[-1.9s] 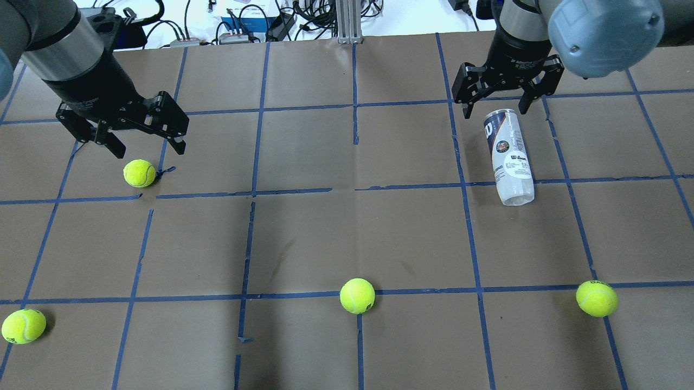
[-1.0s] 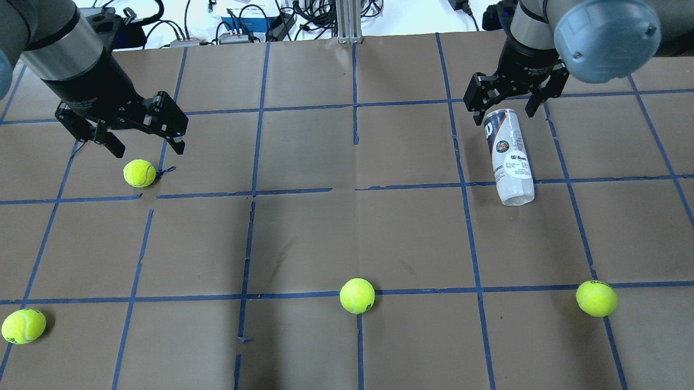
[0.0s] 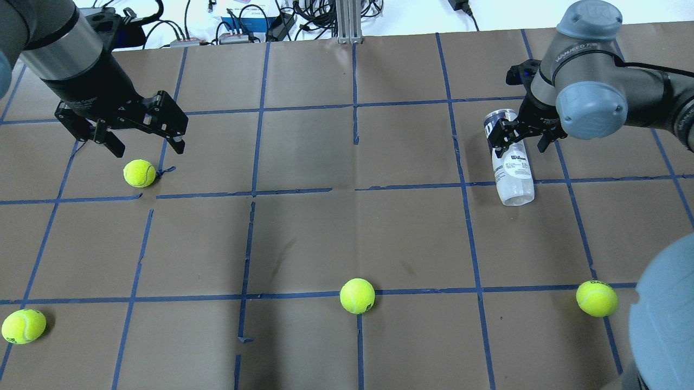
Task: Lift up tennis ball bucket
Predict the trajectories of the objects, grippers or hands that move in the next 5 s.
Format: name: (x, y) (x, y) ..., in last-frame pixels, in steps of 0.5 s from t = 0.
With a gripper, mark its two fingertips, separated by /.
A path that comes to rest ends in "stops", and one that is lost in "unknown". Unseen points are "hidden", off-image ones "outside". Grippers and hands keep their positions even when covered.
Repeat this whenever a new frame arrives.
white and blue tennis ball can: (509, 157) (509, 157) (509, 157) (511, 154) (489, 138) (436, 113) (397, 107) (376, 114) (354, 121) (346, 125) (344, 127)
robot's left gripper: (125, 153)/(180, 150) (125, 153)/(180, 149) (125, 152)/(180, 149) (125, 152)/(180, 149) (124, 151)/(180, 148) (124, 152)/(179, 148) (125, 153)/(180, 150) (125, 154)/(180, 151) (125, 154)/(180, 150) (124, 151)/(179, 148) (119, 131)/(174, 128)
robot's right gripper: (500, 154)/(539, 149) (496, 159)/(535, 155) (492, 163)/(529, 159) (497, 161)/(523, 158) (488, 146)/(513, 142) (422, 125)/(444, 111) (376, 112)/(385, 90) (356, 114)/(356, 90) (354, 133)/(352, 110) (355, 138)/(352, 112) (356, 138)/(352, 104)

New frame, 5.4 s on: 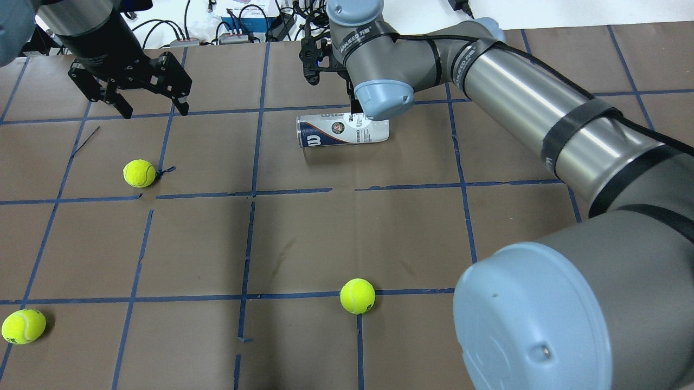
white and blue tennis ball can: (343, 129) (343, 129) (343, 129) (343, 129) (343, 129) (345, 128) (347, 126) (350, 113) (338, 97) (312, 87) (294, 93)
robot's left gripper: (133, 115)/(185, 112) (171, 100)/(214, 96) (227, 111)/(261, 98) (265, 122)/(292, 106) (289, 126)/(310, 108) (303, 129)/(320, 109) (313, 123)/(322, 111) (323, 102)/(324, 101) (325, 72)/(327, 70) (311, 61)/(313, 60) (295, 71)/(297, 71)
robot's right gripper: (357, 105)/(354, 68) (407, 64)/(419, 26) (463, 88)/(500, 67) (481, 101)/(533, 97) (487, 102)/(542, 102) (486, 103)/(541, 104) (487, 101)/(542, 102) (487, 101)/(542, 102) (487, 102)/(541, 103) (491, 100)/(546, 101) (496, 101)/(552, 100)

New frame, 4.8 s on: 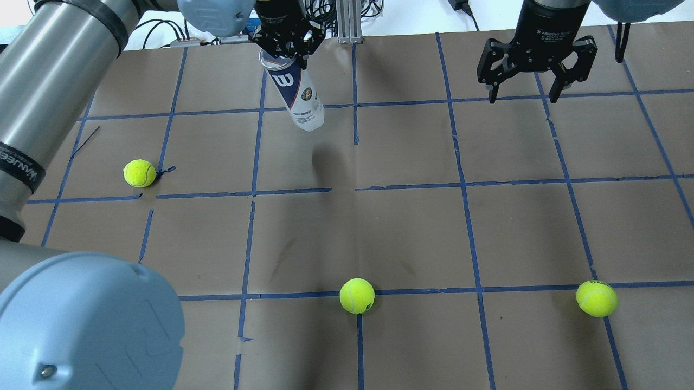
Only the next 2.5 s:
white and blue tennis ball can: (293, 90) (295, 96) (298, 103) stops
robot's left gripper: (300, 67)/(303, 66) (301, 77)/(304, 78) (309, 88)/(311, 88) (309, 90)/(314, 92) (299, 78)/(324, 86) (257, 65)/(306, 74)
robot's right gripper: (494, 100)/(550, 100) (496, 101)/(552, 100) (494, 101)/(550, 101) (482, 99)/(536, 102) (470, 100)/(523, 98) (470, 99)/(522, 93)

